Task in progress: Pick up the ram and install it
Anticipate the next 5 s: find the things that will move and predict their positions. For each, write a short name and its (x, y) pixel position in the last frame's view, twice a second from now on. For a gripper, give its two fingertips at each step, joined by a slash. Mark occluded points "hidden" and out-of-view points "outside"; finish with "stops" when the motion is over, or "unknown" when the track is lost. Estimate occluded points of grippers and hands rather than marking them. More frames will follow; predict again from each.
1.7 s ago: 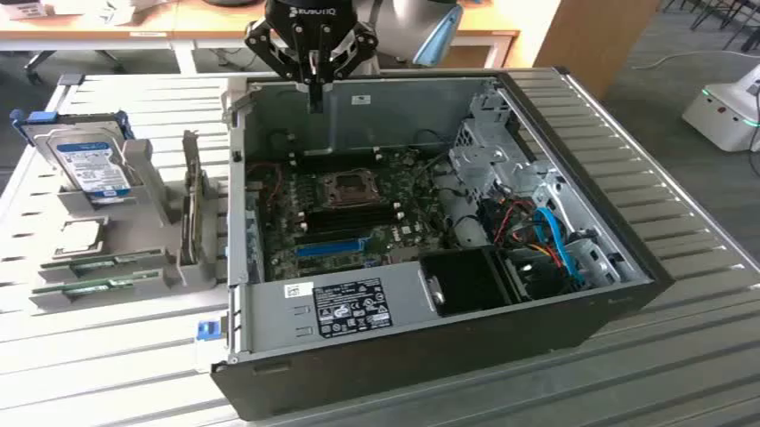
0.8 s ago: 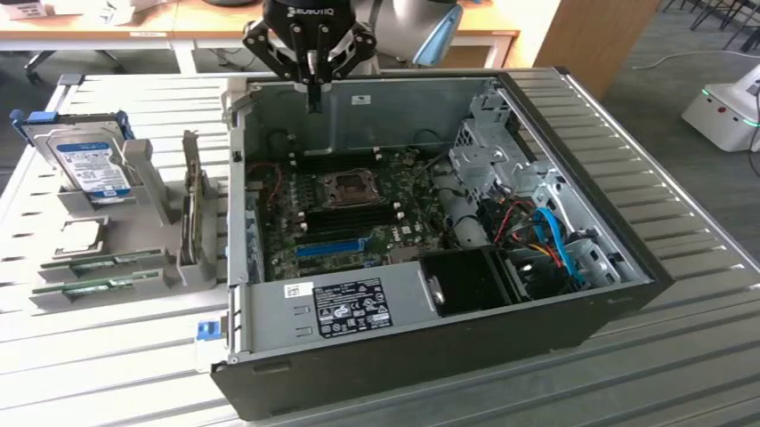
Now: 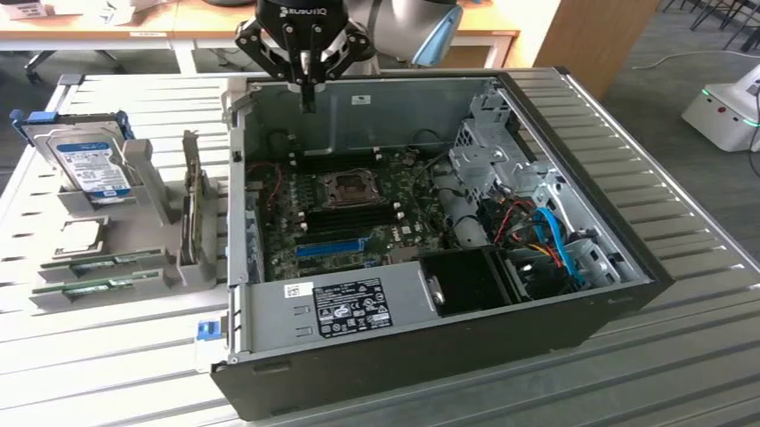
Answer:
black two-finger gripper: (305, 111)/(312, 111) (301, 111)/(308, 111) (298, 112)/(305, 112) (295, 112)/(303, 112) (293, 112)/(300, 112) (291, 112)/(298, 112) (289, 113)/(296, 113) (286, 113)/(293, 113) (282, 113)/(289, 113) (278, 113)/(286, 113) (275, 113)/(283, 113)

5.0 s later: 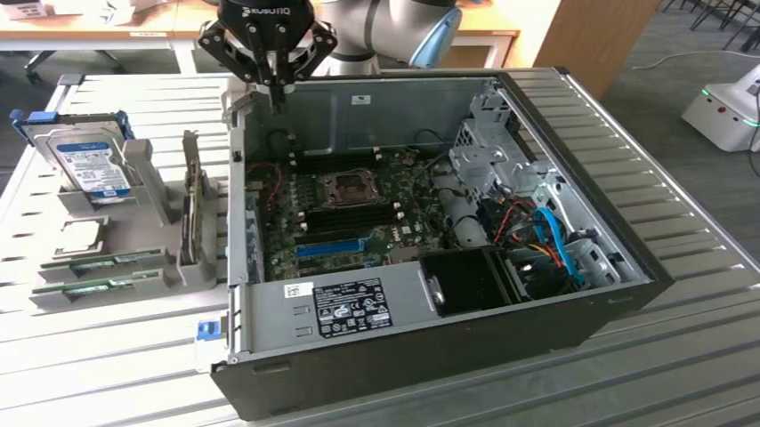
black two-finger gripper: (275, 113)/(283, 113) (273, 113)/(280, 113) (270, 113)/(277, 113) (268, 114)/(275, 114) (265, 114)/(272, 114) (262, 114)/(269, 114) (259, 114)/(266, 114) (256, 114)/(263, 114) (253, 114)/(260, 114) stops

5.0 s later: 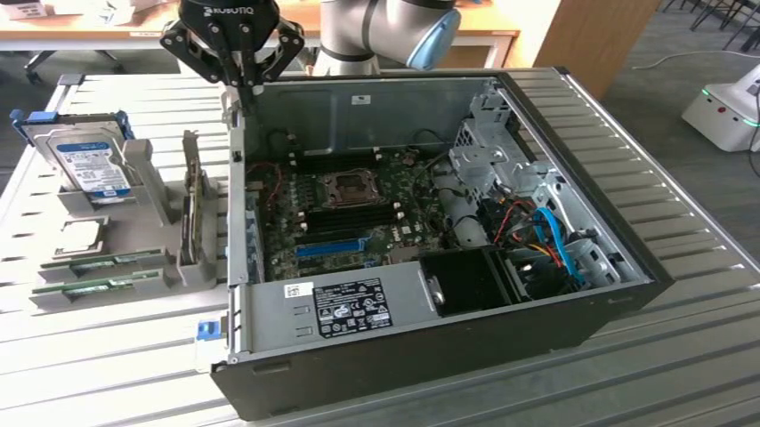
black two-finger gripper: (247, 115)/(254, 115) (243, 115)/(250, 115) (238, 115)/(245, 115) (233, 116)/(240, 116) (227, 116)/(234, 116) (221, 116)/(228, 116) (214, 117)/(221, 117) (208, 117)/(215, 117) (203, 117)/(210, 117) (196, 117)/(204, 117) (190, 118)/(197, 118)

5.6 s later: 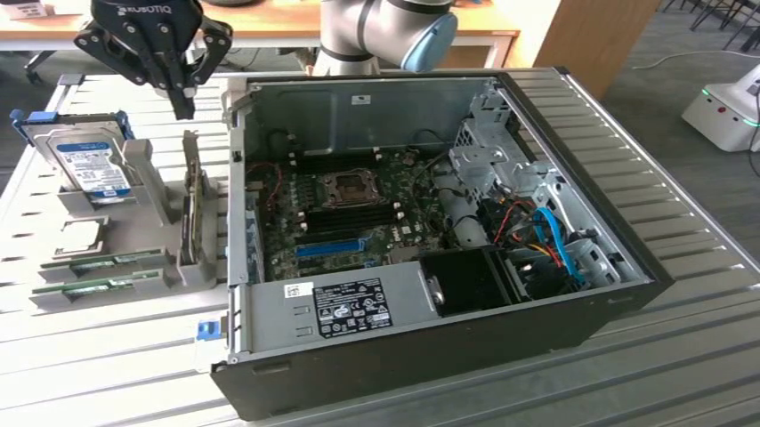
black two-finger gripper: (182, 119)/(189, 119) (173, 119)/(180, 119) (164, 119)/(171, 119) (154, 119)/(161, 119) (144, 120)/(151, 120) (134, 121)/(141, 121) (123, 121)/(130, 121) (113, 122)/(120, 122) (102, 122)/(110, 122) (92, 122)/(99, 122) (81, 123)/(88, 123)

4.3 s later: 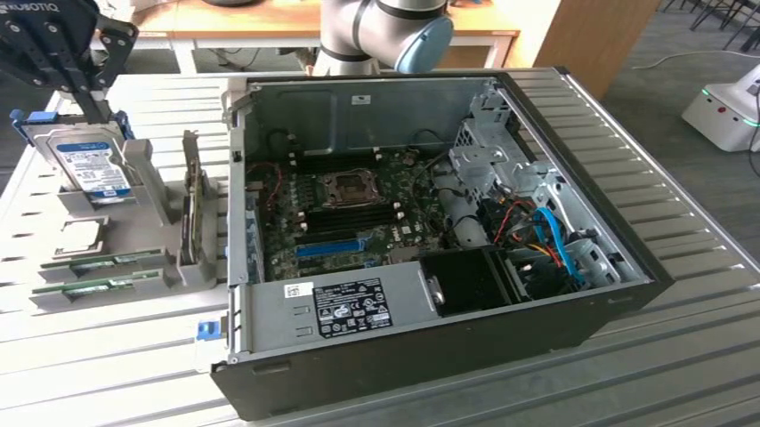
black two-finger gripper: (96, 122)/(103, 122) (85, 123)/(93, 123) (75, 124)/(82, 124) (64, 124)/(71, 124) (55, 125)/(62, 125) (48, 125)/(55, 125) (42, 126)/(49, 126) (35, 126)/(42, 126) (30, 126)/(37, 126) stops

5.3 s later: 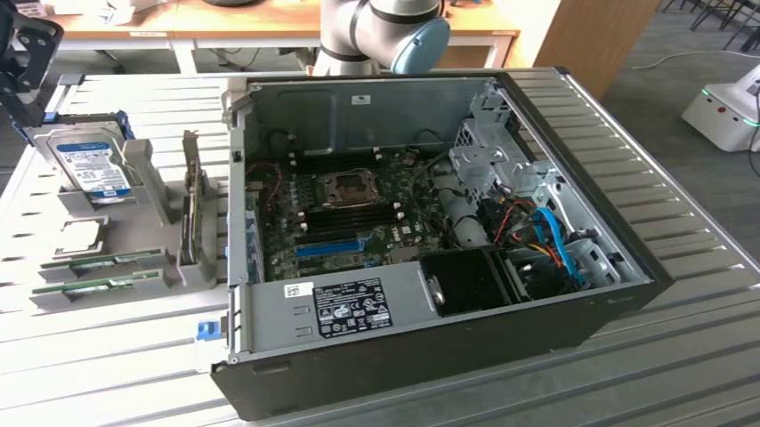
black two-finger gripper: (28, 127)/(36, 127) (28, 128)/(35, 128) (27, 129)/(34, 129) (26, 130)/(33, 130) (25, 132)/(32, 132) (23, 135)/(31, 135) (22, 138)/(29, 138) (20, 141)/(27, 141) stops

